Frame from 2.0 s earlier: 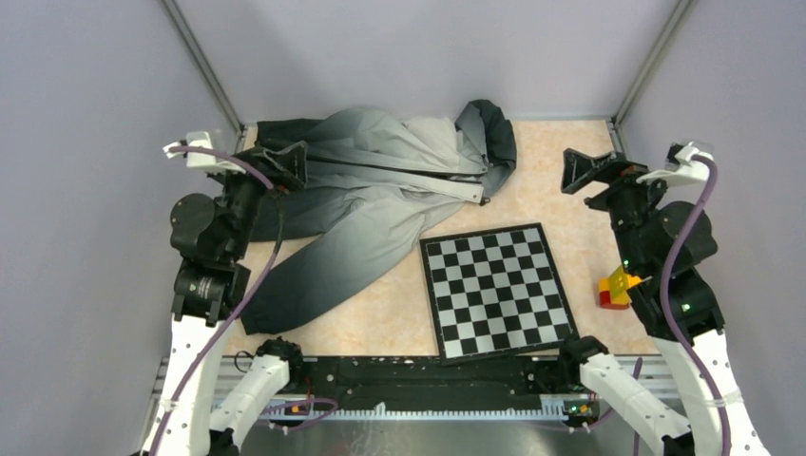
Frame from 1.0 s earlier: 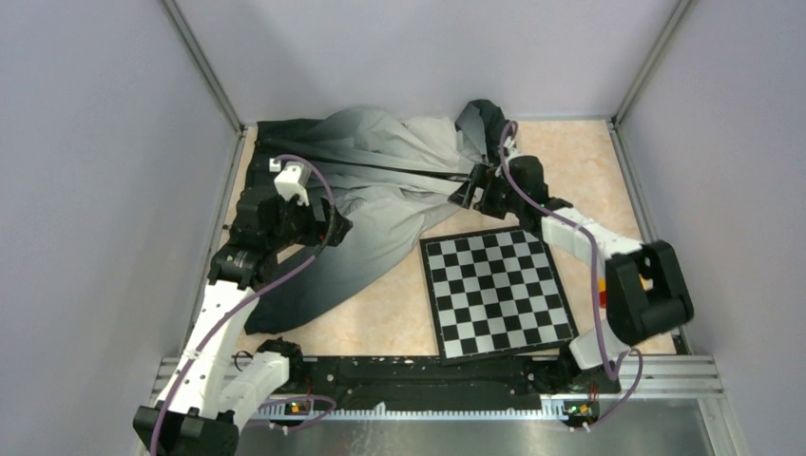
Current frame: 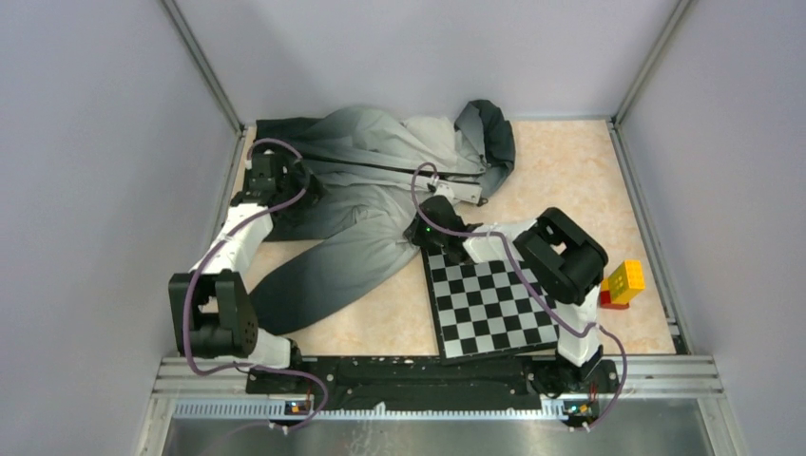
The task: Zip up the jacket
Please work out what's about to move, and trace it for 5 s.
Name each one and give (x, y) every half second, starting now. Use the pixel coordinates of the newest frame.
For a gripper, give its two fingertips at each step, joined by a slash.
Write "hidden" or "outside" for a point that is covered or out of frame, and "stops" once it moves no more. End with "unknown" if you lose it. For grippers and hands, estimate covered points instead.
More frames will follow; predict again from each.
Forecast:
robot's left gripper: (307, 215)/(329, 193) (286, 218)/(304, 194) (283, 209)/(296, 189) (281, 184)/(287, 174) (282, 187)/(284, 172) (284, 160)/(284, 160) (292, 186)/(292, 186) (295, 193)/(295, 193) (301, 188)/(301, 188) (300, 183)/(300, 183) (287, 180)/(287, 180)
robot's right gripper: (405, 233)/(405, 233) (415, 242)/(417, 242) (391, 203)/(410, 196) (345, 180)/(361, 171) (361, 186)/(375, 179) (362, 185)/(375, 178) (356, 197)/(367, 188) (340, 197)/(353, 185) (329, 182)/(341, 169) (320, 179)/(331, 162) (326, 186)/(336, 171)

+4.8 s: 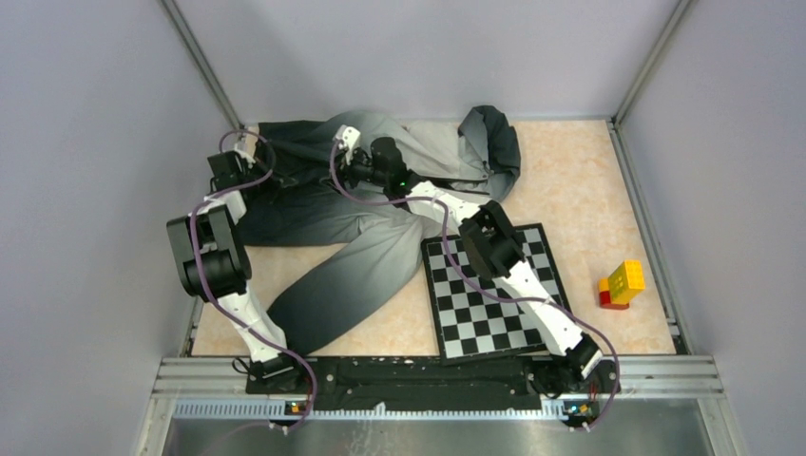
robot's left gripper: (297, 182)/(297, 182) (282, 175)/(282, 175) (287, 173)/(299, 167) (290, 160)/(302, 146) (292, 149)/(293, 147) (294, 128)/(294, 128) (337, 162)/(337, 162) (340, 157)/(340, 157) (338, 155)/(338, 155) (326, 159)/(333, 154) (314, 162)/(318, 158)
robot's right gripper: (320, 181)/(330, 163) (335, 202)/(345, 191) (343, 220)/(347, 211) (369, 192)/(377, 183) (372, 180)/(381, 171) (365, 179)/(375, 169) (339, 167)/(349, 152) (334, 178)/(338, 172) (332, 170)/(335, 166) (338, 177)/(338, 177) (338, 179)/(338, 179)

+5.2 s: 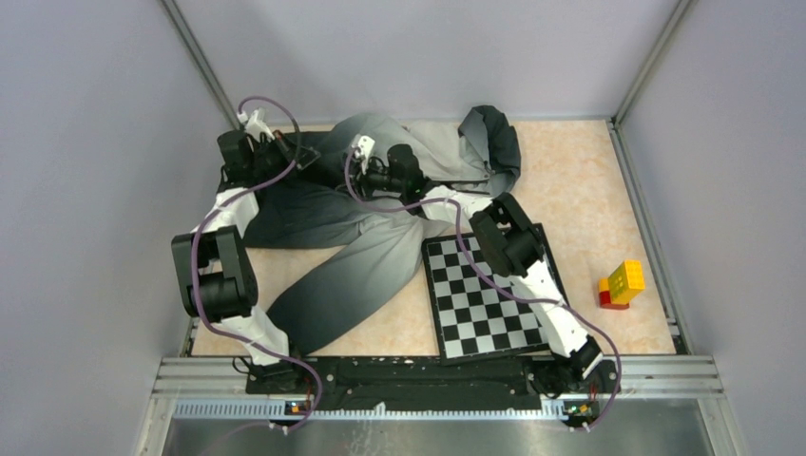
robot's left gripper: (319, 154)/(319, 154) (334, 177)/(334, 177) (336, 175)/(336, 175) (336, 174)/(336, 174) (295, 172)/(313, 164) (257, 208)/(268, 190) (263, 188)/(266, 178) (263, 170)/(268, 162) (266, 171)/(270, 164) (261, 169)/(268, 155) (259, 166)/(270, 151)
robot's right gripper: (335, 189)/(340, 179) (336, 190)/(339, 177) (331, 185)/(332, 175) (327, 185)/(327, 184) (332, 171)/(332, 171) (343, 162)/(343, 162) (349, 155)/(349, 155) stops

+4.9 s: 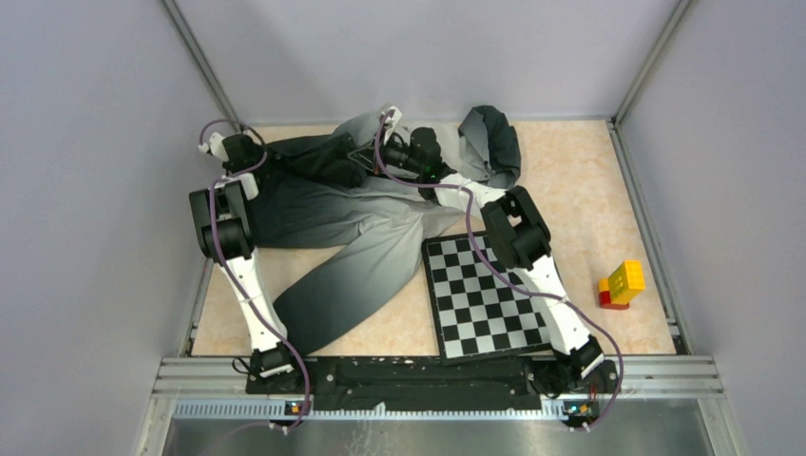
robot's left gripper: (258, 166)/(266, 152) (263, 172)/(274, 159) (272, 182)/(275, 168) (280, 178)/(280, 171) (281, 164)/(281, 164) (332, 184)/(332, 184) (389, 263)/(389, 263) (375, 249)/(388, 250) (367, 243)/(385, 250) (358, 283)/(384, 291) (360, 278)/(365, 278)
robot's right gripper: (349, 154)/(349, 154) (349, 154)/(349, 154) (349, 154)/(349, 154) (349, 154)/(349, 154) (350, 154)/(350, 154) (370, 157)/(370, 157) stops

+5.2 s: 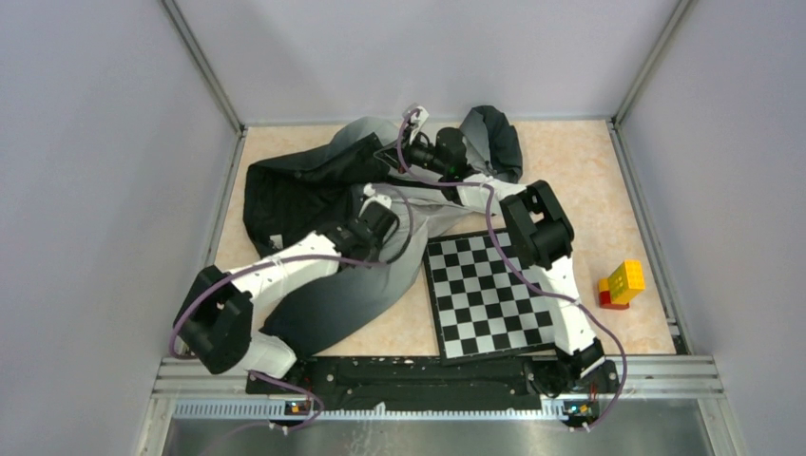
robot's left gripper: (364, 253)/(366, 254) (404, 233)/(405, 234) (377, 221)/(395, 230) (383, 237)/(395, 247) (385, 229)/(396, 239) (388, 237)/(398, 246) (393, 235)/(395, 237) (379, 208)/(379, 208) (363, 234)/(363, 234) stops
robot's right gripper: (375, 153)/(375, 153) (381, 150)/(381, 150) (376, 152)/(376, 152) (376, 152)/(376, 152) (376, 152)/(376, 152) (376, 151)/(376, 151) (376, 151)/(376, 151) (377, 165)/(377, 165) (379, 181)/(379, 181) (381, 199)/(381, 199) (380, 211)/(380, 211)

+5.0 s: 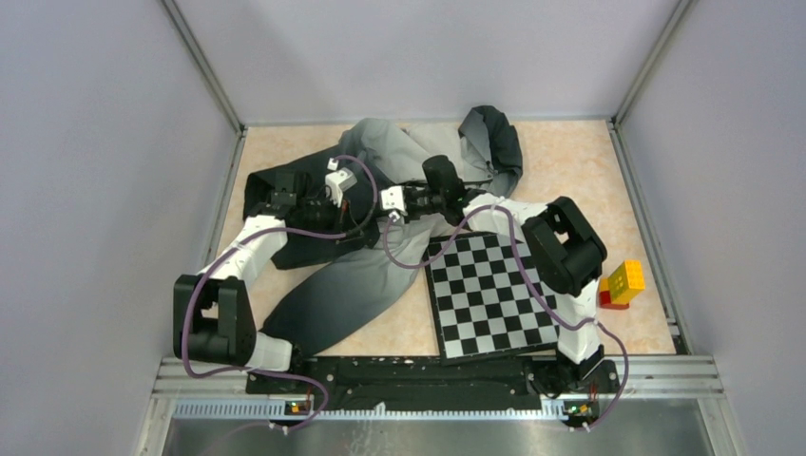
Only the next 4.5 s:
robot's right gripper: (380, 211)/(380, 211) (382, 213)/(382, 213) (381, 209)/(381, 202) (387, 216)/(387, 204) (384, 231)/(383, 219) (380, 228)/(378, 216) (376, 218)/(376, 218) (379, 199)/(379, 199) (380, 200)/(380, 200) (375, 207)/(375, 207)

